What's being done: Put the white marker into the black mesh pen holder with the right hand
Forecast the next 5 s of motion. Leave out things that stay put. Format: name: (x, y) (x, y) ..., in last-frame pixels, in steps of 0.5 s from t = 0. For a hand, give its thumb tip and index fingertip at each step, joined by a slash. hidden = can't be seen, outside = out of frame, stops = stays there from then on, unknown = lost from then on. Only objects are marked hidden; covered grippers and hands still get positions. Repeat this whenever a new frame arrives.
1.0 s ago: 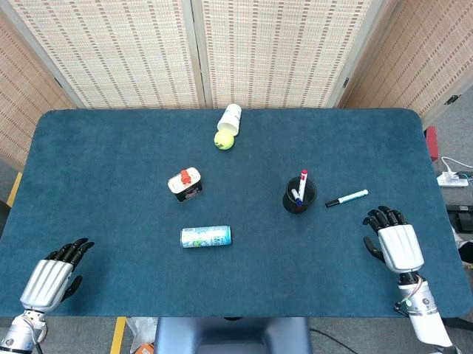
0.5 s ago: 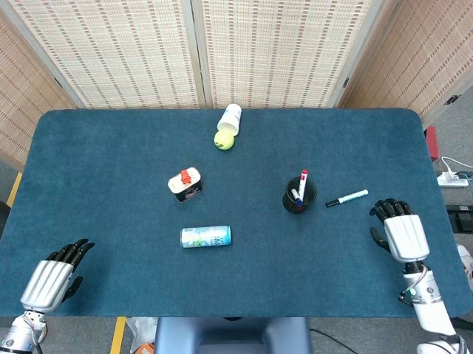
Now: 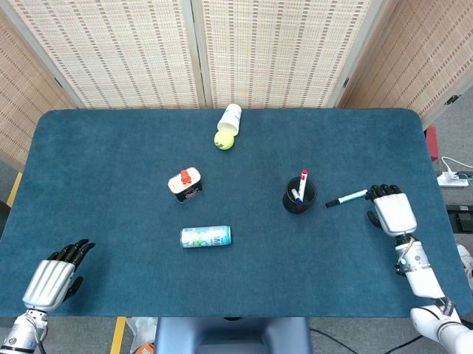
white marker with black cap: (347, 198) (347, 198) (347, 199) (347, 200) (348, 202) (348, 203) (345, 201) (341, 200) (329, 195) (313, 193) (306, 195)
right hand: (369, 212)/(366, 198) (353, 211)/(349, 195) (348, 208)/(344, 193) (346, 207)/(342, 194) (345, 208)/(342, 196) (344, 208)/(341, 197) (338, 207)/(338, 198) (335, 205)/(337, 197) (326, 199)/(328, 191) (313, 197)/(314, 188) (311, 199)/(313, 187)

